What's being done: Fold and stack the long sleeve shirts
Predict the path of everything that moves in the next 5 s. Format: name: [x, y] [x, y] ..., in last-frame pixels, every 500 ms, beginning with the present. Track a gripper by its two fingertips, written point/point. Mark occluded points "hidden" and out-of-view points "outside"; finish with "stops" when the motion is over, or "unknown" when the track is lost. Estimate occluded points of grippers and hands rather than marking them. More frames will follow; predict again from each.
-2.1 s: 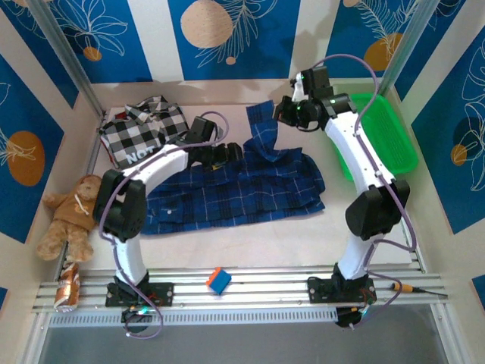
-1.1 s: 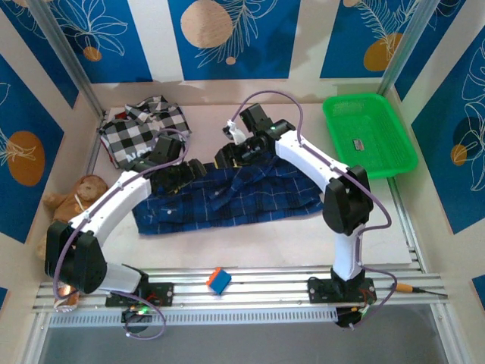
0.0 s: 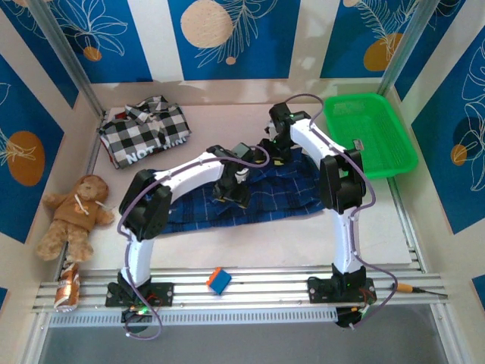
robot's left gripper: [225, 200]/[242, 205] [228, 190]/[229, 190] [233, 168]/[233, 168] [236, 188]/[236, 188] [241, 204]/[241, 204] [244, 190]/[244, 189] [228, 198]/[228, 198] [250, 198]/[250, 198] [245, 172]/[245, 171] [212, 158]/[216, 140] [198, 156]/[219, 154]
robot's right gripper: [259, 161]/[273, 163] [264, 170]/[277, 172] [270, 171]/[284, 174] [276, 164]/[290, 168] [275, 161]/[289, 165] [283, 166]/[297, 170] [291, 154]/[305, 160] [290, 158]/[304, 163] [287, 169]/[301, 174] [278, 174]/[292, 177] [276, 179]/[291, 181]

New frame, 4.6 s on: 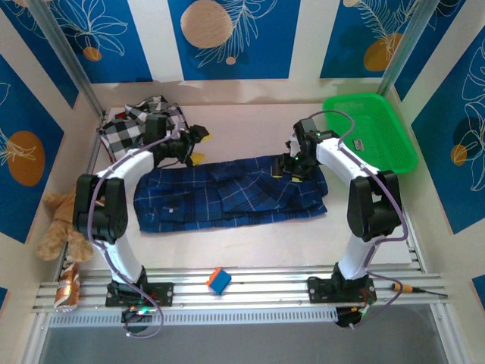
robot's left gripper: [206, 155]/[213, 138] [211, 163]/[230, 165] [215, 175]/[228, 185] [217, 174]/[228, 183] [220, 173]/[220, 173] [203, 161]/[203, 161] [188, 174]/[188, 174] [176, 176]/[176, 176] [170, 184]/[170, 184] [150, 197]/[166, 190] [150, 176]/[166, 169]
robot's right gripper: [276, 175]/[290, 178] [276, 179]/[291, 182] [278, 179]/[293, 182] [277, 179]/[292, 183] [275, 178]/[290, 182] [268, 175]/[283, 177] [259, 172]/[273, 174] [241, 182]/[253, 184] [239, 180]/[251, 181] [240, 182]/[252, 183] [245, 178]/[258, 179]

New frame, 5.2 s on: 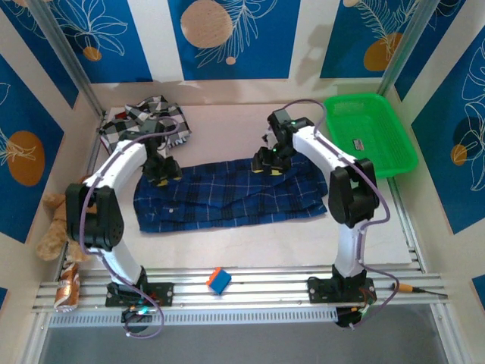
blue plaid long sleeve shirt: [230, 194] [230, 194] [229, 189] [231, 186] [231, 186] [229, 184] [238, 174] stops
robot's left gripper: [166, 182]/[177, 178] [176, 197]/[185, 194] [181, 202]/[188, 199] [203, 212]/[216, 206] [188, 193]/[197, 189] [193, 215]/[201, 213] [211, 208]/[226, 200] [182, 195]/[199, 185] [190, 213]/[207, 207] [187, 225]/[204, 219] [191, 229]/[205, 224]
robot's right gripper: [257, 171]/[270, 173] [271, 179]/[283, 183] [271, 158]/[281, 164] [257, 123]/[266, 131] [252, 156]/[263, 162] [249, 165]/[259, 170] [248, 137]/[259, 146] [253, 156]/[269, 165] [248, 218]/[265, 224] [241, 229]/[258, 234] [244, 238]/[261, 242]

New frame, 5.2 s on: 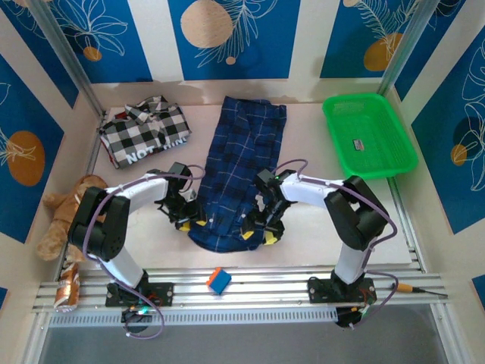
blue plaid long sleeve shirt: [239, 175] [240, 171] [241, 168] [243, 159] [246, 148] [246, 145] [246, 144] [246, 143] [246, 143] [246, 143] [248, 138]
robot's left gripper: [192, 228]/[203, 225] [195, 229]/[201, 227] [201, 226]/[202, 226] [213, 190]/[213, 190] [216, 172]/[217, 171] [217, 155]/[217, 155] [217, 151]/[217, 151] [219, 145]/[228, 138] [194, 116]/[210, 100] [214, 156]/[215, 155] [228, 159]/[229, 158]
robot's right gripper: [246, 238]/[264, 242] [248, 239]/[264, 243] [256, 232]/[256, 232] [257, 205]/[258, 205] [262, 182]/[263, 182] [268, 164]/[268, 164] [273, 156]/[273, 156] [271, 151]/[276, 156] [281, 118]/[290, 127] [241, 166]/[245, 168] [262, 128]/[268, 134]

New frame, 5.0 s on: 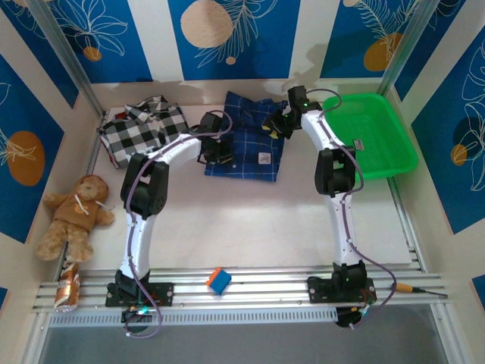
blue plaid long sleeve shirt: [248, 138] [246, 141] [245, 160] [248, 173] [256, 178] [261, 183] stops
robot's left gripper: [228, 159]/[229, 158] [226, 148]/[228, 147] [233, 137]/[237, 135] [200, 171]/[211, 165] [225, 201]/[232, 199] [211, 193]/[218, 193] [197, 159]/[206, 156] [199, 170]/[205, 167] [202, 173]/[207, 171] [203, 175]/[207, 174] [203, 175]/[206, 174]
robot's right gripper: [263, 128]/[268, 134] [254, 159]/[261, 163] [238, 194]/[246, 201] [248, 146]/[258, 150] [261, 176]/[269, 179] [269, 201]/[278, 206] [250, 145]/[260, 151] [236, 158]/[245, 162] [236, 163]/[243, 166] [242, 164]/[243, 164] [254, 160]/[254, 161]

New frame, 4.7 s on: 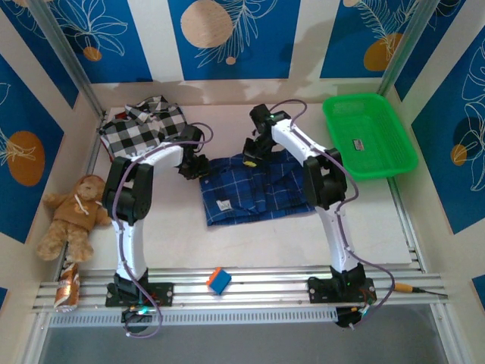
blue plaid long sleeve shirt: [261, 187] [263, 186] [266, 188] [266, 188] [269, 187] [271, 186] [262, 184] [253, 183] [242, 181] [221, 181] [208, 181]
robot's left gripper: [203, 176]/[206, 174] [204, 176]/[207, 175] [204, 175]/[211, 174] [194, 166]/[211, 157] [194, 184]/[211, 171] [211, 190]/[225, 178] [225, 185]/[227, 183] [215, 164]/[216, 163] [204, 159]/[205, 159] [190, 149]/[191, 149] [189, 145]/[189, 146]
robot's right gripper: [248, 164]/[248, 164] [255, 158]/[255, 159] [262, 166]/[265, 168] [244, 148]/[248, 150] [245, 176]/[247, 178] [249, 177]/[251, 178] [249, 177]/[251, 178] [258, 170]/[260, 172] [242, 177]/[242, 177] [215, 173]/[216, 174] [275, 150]/[281, 157]

